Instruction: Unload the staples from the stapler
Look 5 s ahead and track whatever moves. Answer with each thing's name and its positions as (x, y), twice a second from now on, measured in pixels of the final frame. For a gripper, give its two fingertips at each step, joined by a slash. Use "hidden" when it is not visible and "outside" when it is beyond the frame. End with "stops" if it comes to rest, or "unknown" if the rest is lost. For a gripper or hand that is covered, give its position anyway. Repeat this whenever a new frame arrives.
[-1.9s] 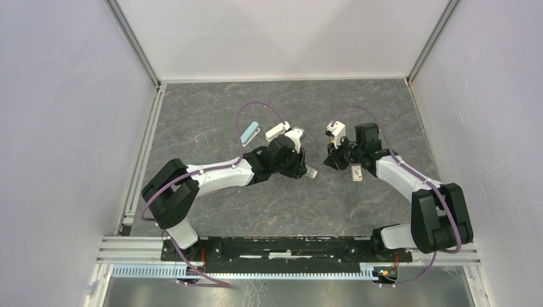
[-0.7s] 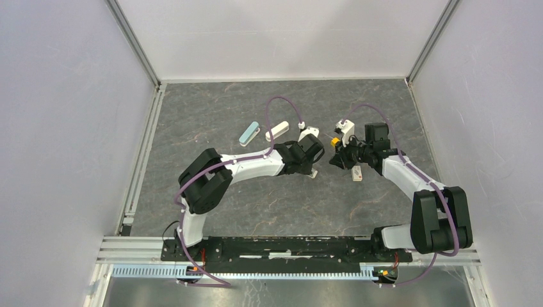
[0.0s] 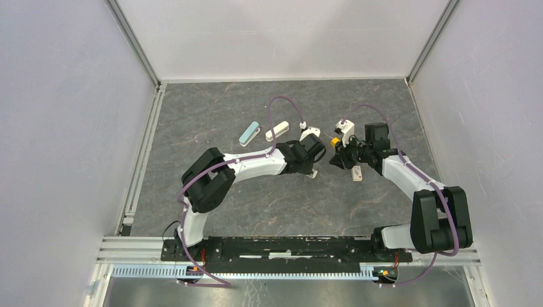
robot's left gripper: (304, 167)/(308, 168) (304, 168)/(307, 169) (303, 168)/(306, 169) (303, 168)/(306, 169) (305, 169)/(309, 170) (302, 166)/(305, 167) (284, 165)/(289, 166) (289, 162)/(292, 162) (294, 165)/(296, 166) (297, 167)/(299, 168) (298, 168)/(301, 169)
robot's right gripper: (330, 161)/(332, 159) (330, 161)/(332, 159) (330, 161)/(331, 159) (329, 161)/(331, 159) (329, 161)/(331, 159) (329, 161)/(331, 160) (332, 159)/(335, 155) (330, 168)/(330, 168) (324, 175)/(324, 175) (318, 173)/(318, 173) (317, 172)/(317, 172)

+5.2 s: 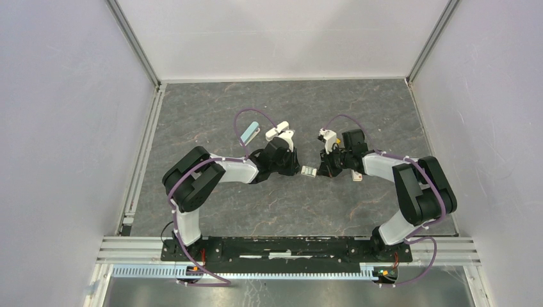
white staple box sleeve: (356, 173) (356, 173) (356, 173) (356, 173) (352, 175) (342, 178) (342, 178) (344, 180) (344, 180) (342, 178) (340, 172)
robot's left gripper: (298, 168)/(301, 169) (291, 160)/(295, 161) (256, 172)/(273, 176) (257, 176)/(272, 180) (259, 179)/(275, 182) (263, 182)/(278, 185) (278, 174)/(293, 177) stops
robot's right gripper: (317, 172)/(317, 172) (328, 165)/(329, 163) (362, 163)/(365, 161) (367, 172)/(369, 171) (358, 172)/(359, 171) (348, 173)/(350, 171) (341, 174)/(355, 159) (337, 183)/(349, 168) (340, 183)/(347, 172) (344, 183)/(347, 177) (345, 175)/(346, 168)

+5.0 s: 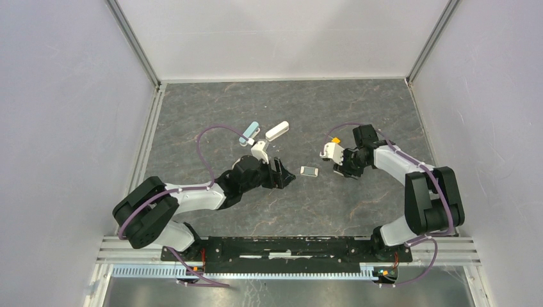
white staple box sleeve: (340, 172) (339, 167) (339, 166) (339, 166) (339, 166) (336, 167) (329, 170) (330, 168) (333, 167) (336, 166) (349, 171)
robot's left gripper: (280, 174)/(294, 176) (279, 174)/(293, 175) (277, 174)/(291, 176) (284, 175)/(292, 175) (285, 176)/(291, 177) (287, 176)/(291, 176) (283, 174)/(287, 173) (269, 170)/(274, 169) (260, 173)/(265, 173) stops
robot's right gripper: (345, 175)/(346, 168) (342, 166)/(341, 155) (343, 167)/(342, 154) (350, 163)/(351, 154) (352, 167)/(353, 164) (345, 171)/(346, 168) (328, 182)/(328, 177) (326, 167)/(328, 146) (325, 164)/(330, 146) (328, 162)/(336, 147) (344, 163)/(353, 151)

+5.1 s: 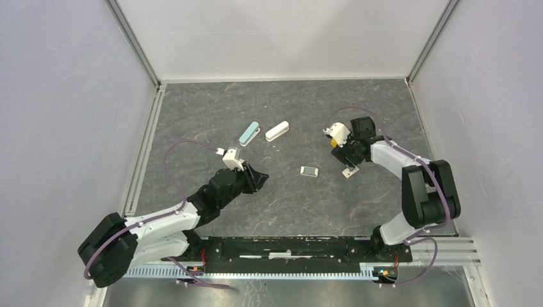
white staple box sleeve: (350, 171) (350, 171) (350, 171) (349, 172) (344, 172) (338, 173) (335, 173) stops
robot's left gripper: (262, 175)/(267, 175) (271, 174)/(276, 174) (285, 170)/(287, 170) (292, 166)/(293, 165) (295, 166)/(297, 166) (299, 168)/(300, 168) (301, 167)/(302, 167) (303, 168)/(304, 168) (303, 169)/(304, 169) (297, 172)/(299, 172) (278, 169)/(286, 169)
robot's right gripper: (347, 164)/(357, 152) (365, 161)/(375, 148) (363, 168)/(369, 161) (356, 170)/(361, 163) (355, 172)/(359, 167) (346, 176)/(350, 169) (344, 175)/(348, 169) (342, 173)/(344, 167) (341, 173)/(344, 167) (339, 176)/(343, 155) (333, 177)/(329, 156)

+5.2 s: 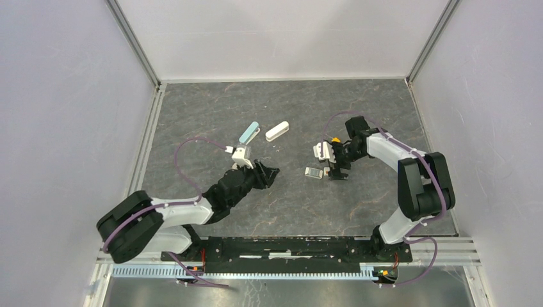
robot's left gripper: (270, 168)/(278, 168) (262, 170)/(270, 171) (261, 173)/(269, 173) (265, 175)/(273, 176) (280, 176)/(284, 176) stops

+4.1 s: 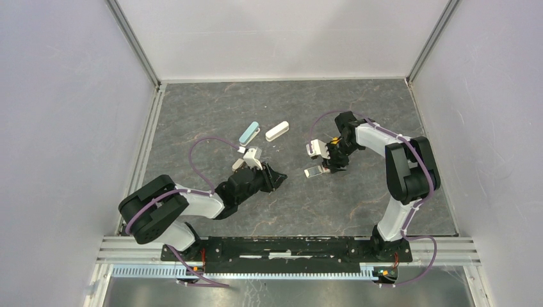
robot's left gripper: (282, 175)/(286, 175) (282, 175)/(286, 175) (282, 175)/(286, 175) (288, 169)/(292, 169) (293, 173)/(297, 172) (302, 174)/(304, 173) (304, 174)/(306, 173) (306, 174)/(308, 173) stops
robot's right gripper: (331, 172)/(329, 163) (329, 172)/(327, 164) (328, 173)/(325, 165) (333, 161)/(337, 147) (336, 162)/(345, 159) (334, 164)/(340, 163) (334, 164)/(338, 164) (333, 165)/(337, 165) (332, 165)/(335, 164) (331, 162)/(335, 162) (331, 160)/(335, 159)

